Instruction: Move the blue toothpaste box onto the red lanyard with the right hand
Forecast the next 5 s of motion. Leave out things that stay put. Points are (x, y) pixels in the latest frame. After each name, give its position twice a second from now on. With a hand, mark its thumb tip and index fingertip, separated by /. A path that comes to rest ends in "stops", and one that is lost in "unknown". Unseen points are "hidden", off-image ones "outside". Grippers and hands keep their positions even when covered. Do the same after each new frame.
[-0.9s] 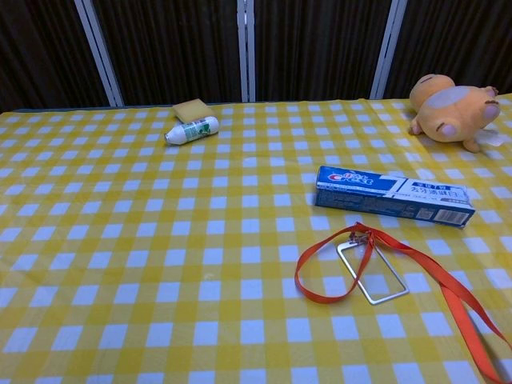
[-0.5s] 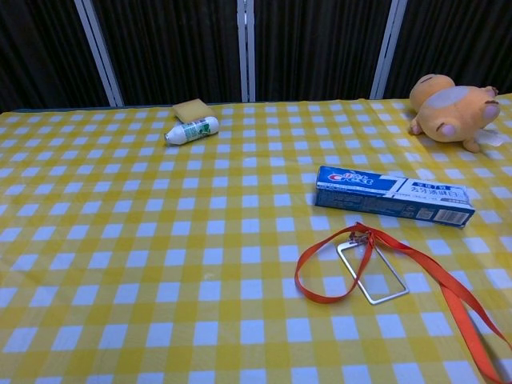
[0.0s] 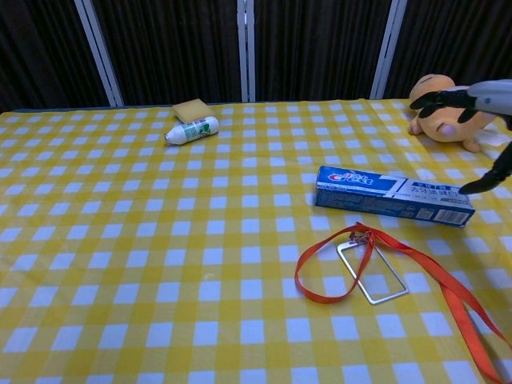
blue toothpaste box: (394, 197) (394, 197) (393, 195) (385, 187) (357, 150) (336, 85) (346, 26) (357, 19) (379, 43) (422, 173) (414, 228)
toothpaste tube with white cap: hidden hidden hidden hidden hidden hidden (347, 130) (346, 154) (348, 163) stops
right robot hand: (460, 191)/(410, 106) (374, 203)/(340, 142) (371, 201)/(348, 158) (362, 193)/(346, 161) (340, 152)/(329, 118) (328, 63)/(325, 42) (346, 0)/(342, 0) (354, 9)/(350, 2) (366, 51)/(360, 10) (413, 187)/(376, 148) (469, 214)/(394, 120)

